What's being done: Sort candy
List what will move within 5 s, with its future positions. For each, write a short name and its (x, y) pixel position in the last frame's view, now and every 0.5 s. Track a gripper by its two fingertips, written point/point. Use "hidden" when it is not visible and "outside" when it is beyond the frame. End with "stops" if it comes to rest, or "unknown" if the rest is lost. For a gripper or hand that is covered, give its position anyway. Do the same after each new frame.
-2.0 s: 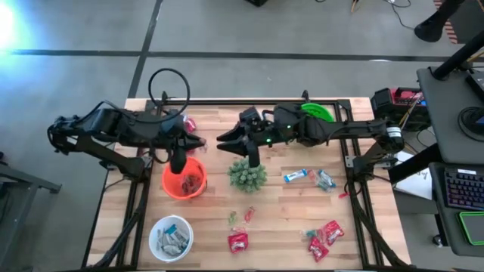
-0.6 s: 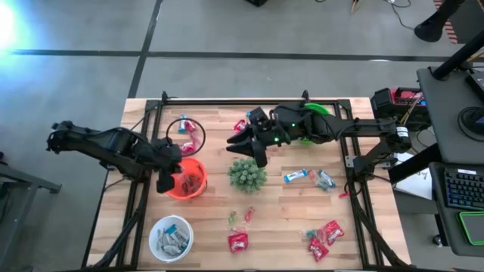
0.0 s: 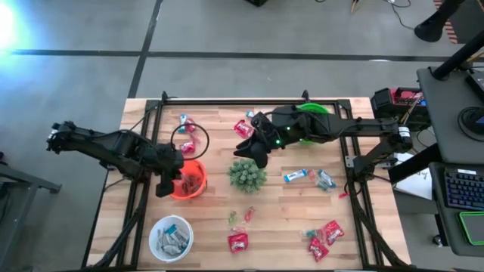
robot's left gripper: (182, 176)/(182, 178) (183, 174)/(183, 181) (185, 173)/(185, 180) (186, 161)/(186, 168) (179, 136)/(183, 141) (184, 123)/(189, 124) (189, 124)/(194, 124) (191, 123)/(197, 123) (188, 127)/(194, 127) (191, 133)/(196, 132) (191, 136)/(196, 135)
robot's right gripper: (234, 153)/(236, 148) (249, 163)/(252, 158) (275, 169)/(279, 164) (273, 158)/(278, 153) (265, 135)/(270, 130) (272, 113)/(276, 108) (274, 110)/(278, 104) (273, 113)/(277, 108) (273, 113)/(277, 108) (275, 115)/(279, 109) (278, 117)/(282, 112)

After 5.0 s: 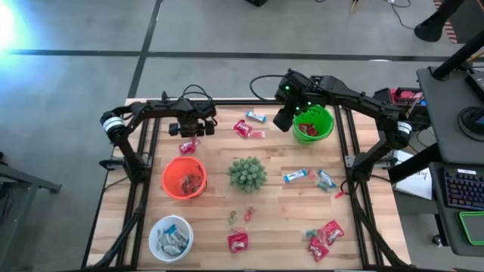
small pink wrapped candy: (195, 138) (195, 138) (195, 138) (194, 137) hidden (175, 156) (174, 166) (175, 173) (180, 176) (186, 181) (187, 182)
robot's left gripper: (191, 136)/(196, 135) (193, 136)/(195, 136) (196, 136)/(196, 136) (198, 130)/(198, 130) (191, 134)/(191, 134) (179, 151)/(179, 151) (176, 165)/(176, 165) (178, 172)/(178, 172) stops
robot's right gripper: (278, 117)/(282, 112) (279, 118)/(282, 112) (279, 118)/(283, 112) (279, 118)/(283, 112) (278, 120)/(283, 115) (279, 128)/(285, 125) (284, 139)/(290, 136) (282, 148)/(287, 144) (302, 150)/(308, 146) (317, 168)/(324, 165) (324, 194)/(333, 192)

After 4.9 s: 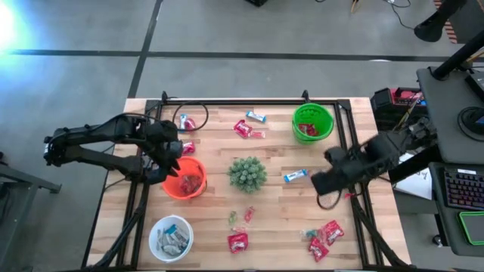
red candy packet: (318, 249) (318, 249) (318, 249) hidden hidden hidden hidden hidden hidden hidden (297, 209)
robot's left gripper: (179, 170)/(178, 176) (179, 170)/(178, 176) (177, 172)/(175, 177) (171, 171)/(169, 177) stops
robot's right gripper: (323, 188)/(330, 185) (330, 215)/(339, 214) (327, 229)/(336, 228) (322, 231)/(331, 229) (310, 251)/(322, 247) (313, 258)/(325, 255) (313, 253)/(324, 250) (312, 254)/(321, 252) (318, 256)/(319, 256) (306, 249)/(306, 249) (292, 215)/(292, 215)

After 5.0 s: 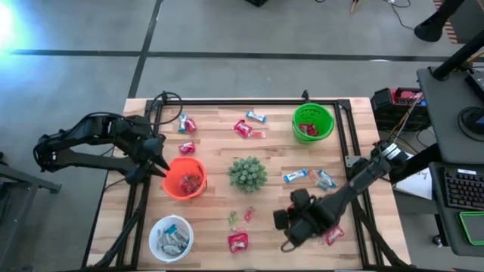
red candy packet: (297, 209) (313, 165) (323, 122) hidden hidden hidden (311, 129) stops
robot's left gripper: (169, 171)/(166, 176) (174, 153)/(173, 159) (174, 141)/(176, 147) (176, 136)/(178, 141) (174, 136)/(176, 141) (173, 136)/(175, 141) (171, 132)/(174, 137) (172, 135)/(175, 140) (173, 130)/(176, 136) (173, 97)/(177, 101) (174, 83)/(178, 86)
robot's right gripper: (292, 215)/(292, 215) (309, 169)/(309, 169) (321, 126)/(321, 125) (328, 107)/(329, 107) (323, 108)/(323, 108) (315, 117)/(315, 117) (312, 119)/(314, 119) (308, 119)/(316, 118) (303, 120)/(310, 119) (285, 108)/(291, 107) (283, 101)/(289, 98)

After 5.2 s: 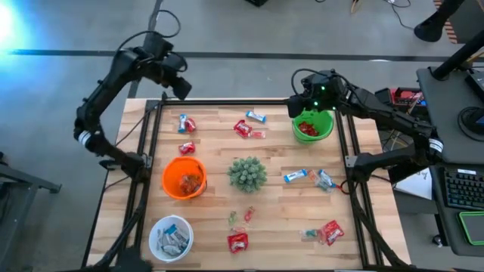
robot's left gripper: (183, 84)/(187, 87) (210, 89)/(212, 92) (221, 84)/(222, 88) (219, 93)/(220, 99) (228, 106)/(228, 111) (238, 106)/(239, 112) (238, 114)/(238, 119) (244, 119)/(244, 124) (244, 121)/(244, 127) (243, 124)/(243, 129) (241, 126)/(241, 127)
robot's right gripper: (283, 101)/(289, 98) (279, 102)/(285, 99) (279, 100)/(285, 97) (279, 100)/(285, 97) (281, 104)/(287, 101) (284, 109)/(290, 106) stops

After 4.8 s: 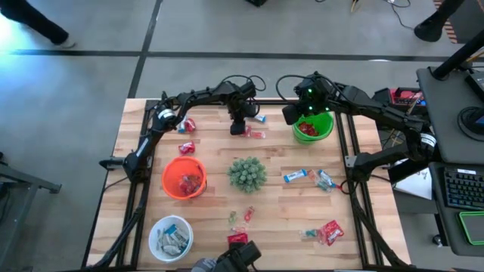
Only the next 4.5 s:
red candy packet: (243, 129) (240, 123) (245, 119) (248, 117) (252, 107) (253, 105) (254, 105) (255, 108) (261, 110) (268, 110)
robot's left gripper: (243, 126)/(243, 128) (240, 124)/(240, 124) (246, 121)/(246, 121) (248, 118)/(248, 118) (252, 105)/(252, 105) (254, 103)/(254, 103) (254, 103)/(254, 103) (251, 104)/(250, 106) (239, 107)/(239, 113) (223, 102)/(223, 108)
robot's right gripper: (284, 112)/(289, 109) (284, 114)/(290, 110) (279, 113)/(285, 109) (271, 111)/(278, 107) (257, 105)/(263, 102) (256, 104)/(261, 102) (257, 104)/(257, 104) (258, 107)/(258, 107) (265, 108)/(265, 108) (272, 109)/(272, 109)

